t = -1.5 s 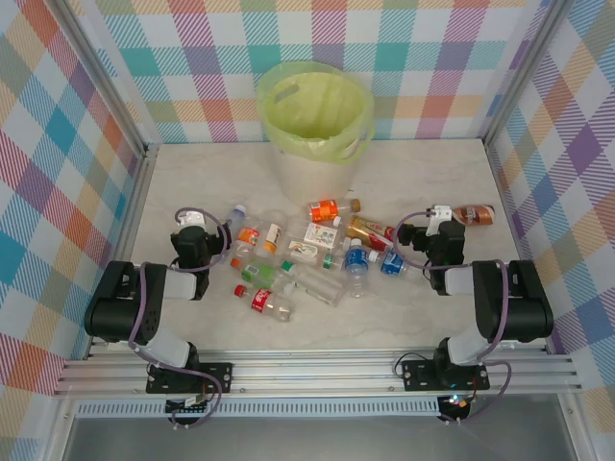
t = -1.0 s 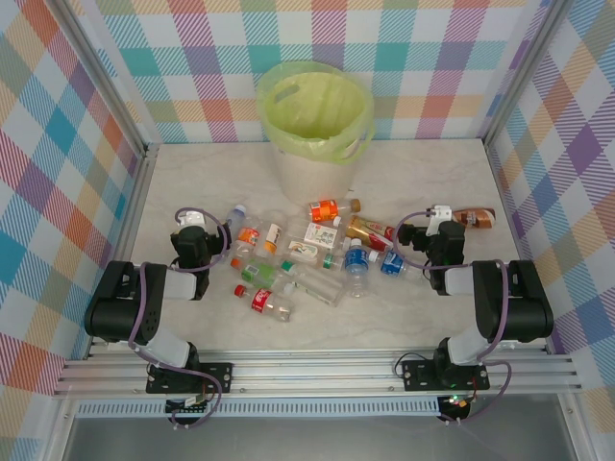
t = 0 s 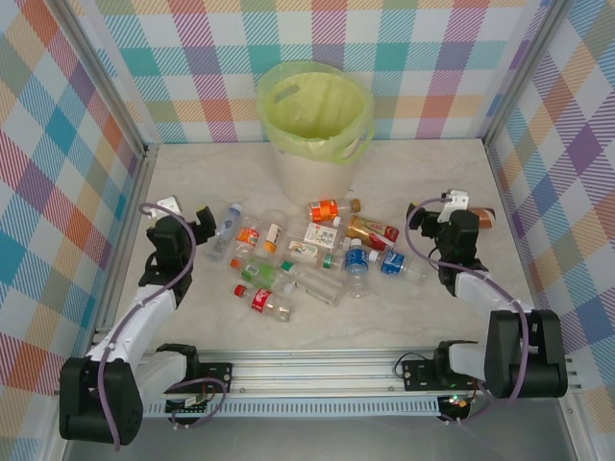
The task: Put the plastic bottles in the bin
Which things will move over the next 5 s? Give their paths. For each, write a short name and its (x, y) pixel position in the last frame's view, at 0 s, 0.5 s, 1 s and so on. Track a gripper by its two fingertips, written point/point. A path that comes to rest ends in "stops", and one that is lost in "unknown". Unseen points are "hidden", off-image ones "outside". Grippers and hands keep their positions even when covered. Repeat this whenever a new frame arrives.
clear bottle with pale blue label: (225, 232) (224, 233) (224, 233) (220, 235) (214, 164) (262, 90) (317, 75) hidden hidden hidden hidden
robot's left gripper: (159, 224)/(193, 209) (189, 234)/(221, 224) (202, 237)/(229, 232) (205, 237)/(223, 235) (200, 192)/(215, 189) (247, 64)/(260, 60) (305, 79)/(324, 76) (296, 102)/(330, 102) (266, 107)/(304, 110) (230, 135)/(268, 129) (170, 213)/(198, 192)
robot's right gripper: (418, 202)/(451, 206) (424, 196)/(452, 212) (422, 199)/(451, 214) (422, 198)/(452, 211) (419, 196)/(449, 208) (415, 192)/(444, 203) (416, 191)/(446, 204) (415, 197)/(445, 210) (421, 185)/(451, 199) (452, 194)/(477, 215) (458, 191)/(477, 216)

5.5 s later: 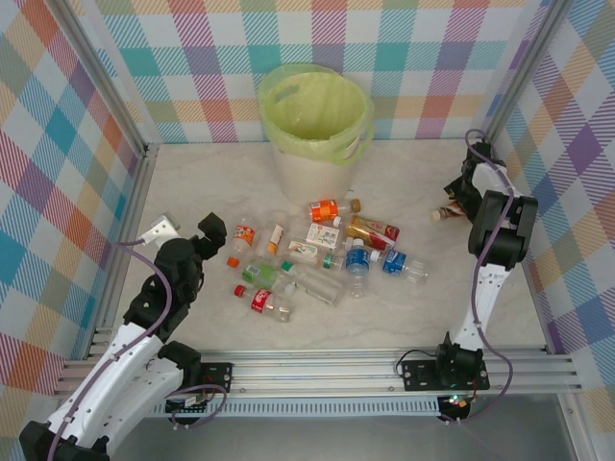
brown coffee bottle: (458, 208) (456, 218) (445, 206) (409, 118) (371, 83) (337, 93) (327, 126) hidden hidden hidden hidden
orange-label bottle with orange cap: (243, 239) (243, 239) (243, 239) (243, 239) (243, 239) (243, 239) (243, 239) (243, 239) (243, 239) (243, 238) (248, 187)
robot's left gripper: (172, 237)/(200, 214) (205, 246)/(232, 227) (210, 248)/(234, 228) (207, 243)/(230, 221) (196, 246)/(215, 221) (197, 257)/(216, 232) (199, 264)/(218, 239) (215, 243)/(242, 226) (226, 237)/(251, 231) (229, 236)/(245, 234) (225, 220)/(238, 218)
robot's right gripper: (457, 197)/(474, 217) (455, 206)/(467, 219) (440, 194)/(451, 206) (403, 100)/(415, 107) (350, 67)/(362, 70) (322, 79)/(338, 79) (318, 92)/(341, 89) (350, 123)/(382, 119) (369, 151)/(403, 151) (375, 149)/(410, 150) (377, 149)/(413, 151)

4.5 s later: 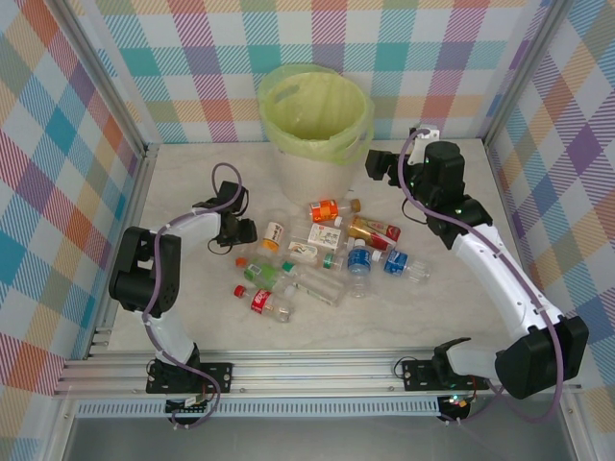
orange-label bottle with orange cap: (243, 238) (248, 187) (252, 136) (271, 99) (295, 89) hidden hidden hidden hidden hidden hidden
cola bottle with red cap: (264, 303) (264, 303) (264, 303) (264, 303) (264, 303) (264, 304) (258, 315) stops
bin with green liner: (315, 132) (315, 132) (315, 132) (315, 132) (314, 132) (311, 135) (298, 145) stops
robot's left gripper: (229, 236)/(245, 234) (225, 219)/(238, 217) (231, 155)/(244, 151) (269, 82)/(283, 80) (288, 97)/(301, 96) (285, 129)/(318, 129) (271, 116)/(308, 115) (261, 118)/(298, 116) (220, 191)/(256, 181) (193, 231)/(222, 211) (194, 228)/(222, 208)
robot's right gripper: (375, 149)/(410, 150) (377, 149)/(413, 151) (379, 148)/(415, 151) (383, 149)/(419, 154) (387, 151)/(424, 155) (386, 155)/(422, 160) (375, 167)/(410, 170) (359, 199)/(390, 194) (371, 235)/(404, 234) (382, 255)/(416, 252) (384, 268)/(413, 268)

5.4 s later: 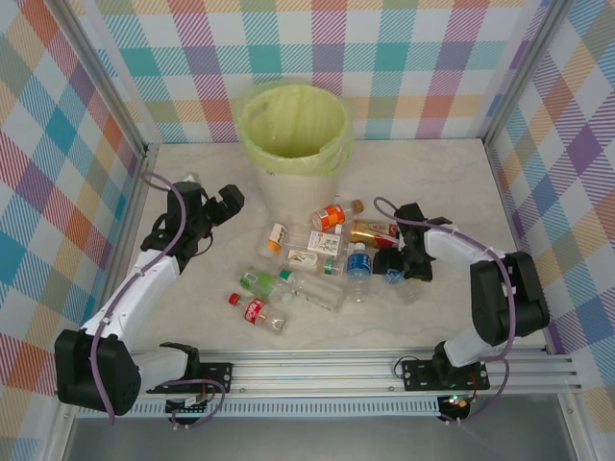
blue-label water bottle: (399, 279) (401, 279) (400, 261) (385, 208) (351, 141) (320, 100) (299, 155) hidden hidden hidden hidden
robot's left gripper: (201, 210)/(228, 191) (208, 195)/(234, 177) (216, 189)/(240, 170) (215, 189)/(238, 169) (217, 195)/(239, 175) (216, 218)/(239, 197) (217, 234)/(239, 212) (222, 240)/(243, 217) (218, 286)/(246, 263) (237, 320)/(262, 298) (245, 319)/(259, 304)
robot's right gripper: (380, 271)/(412, 275) (390, 279)/(411, 284) (392, 254)/(413, 259) (379, 189)/(396, 191) (353, 80)/(366, 81) (304, 78)/(319, 78) (307, 94)/(330, 92) (320, 98)/(350, 96) (340, 132)/(374, 131) (355, 148)/(390, 147) (354, 149)/(390, 148)

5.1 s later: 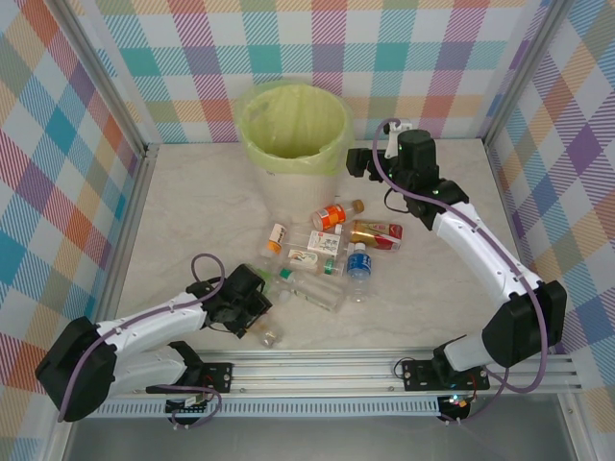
cola bottle with red cap: (255, 323) (259, 306) (243, 280) (239, 209) (256, 136) (287, 114) (298, 117) hidden (308, 152) stops
green-label bottle: (263, 282) (266, 271) (255, 272) stops
robot's left gripper: (246, 318)/(260, 303) (249, 305)/(264, 291) (227, 274)/(239, 259) (224, 202)/(241, 193) (241, 115)/(266, 112) (264, 101)/(288, 102) (284, 122)/(309, 126) (283, 123)/(318, 129) (279, 115)/(316, 119) (258, 119)/(296, 116) (209, 170)/(244, 160)
robot's right gripper: (354, 150)/(389, 149) (354, 155)/(388, 155) (354, 156)/(388, 157) (354, 167)/(387, 167) (366, 175)/(400, 179) (372, 178)/(407, 182) (373, 178)/(407, 182) (372, 188)/(407, 191) (365, 219)/(399, 211) (365, 229)/(393, 213) (366, 236)/(389, 218)

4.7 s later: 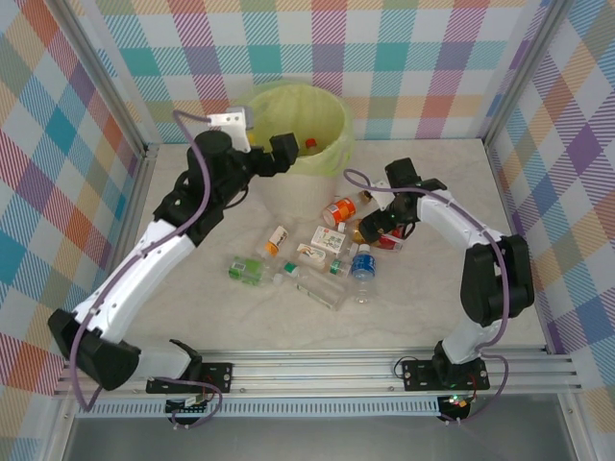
gold and red tea bottle: (374, 233) (381, 232) (388, 230) (396, 231) (398, 214) (396, 185) (370, 156) (338, 125) (305, 95) (294, 112) (288, 141)
robot's left gripper: (244, 136)/(282, 130) (194, 182)/(229, 168) (188, 201)/(220, 182) (190, 205)/(221, 185) (189, 206)/(219, 186) (188, 214)/(216, 192) (187, 218)/(214, 195) (186, 222)/(212, 199) (183, 228)/(208, 204) (185, 235)/(209, 211) (188, 239)/(211, 214)
robot's right gripper: (367, 231)/(393, 214) (366, 238)/(387, 219) (376, 240)/(396, 224) (391, 239)/(411, 233) (390, 229)/(409, 229) (389, 192)/(406, 196) (381, 121)/(393, 125) (325, 76)/(336, 75) (291, 92)/(305, 89) (277, 110)/(295, 99) (281, 111)/(302, 94)

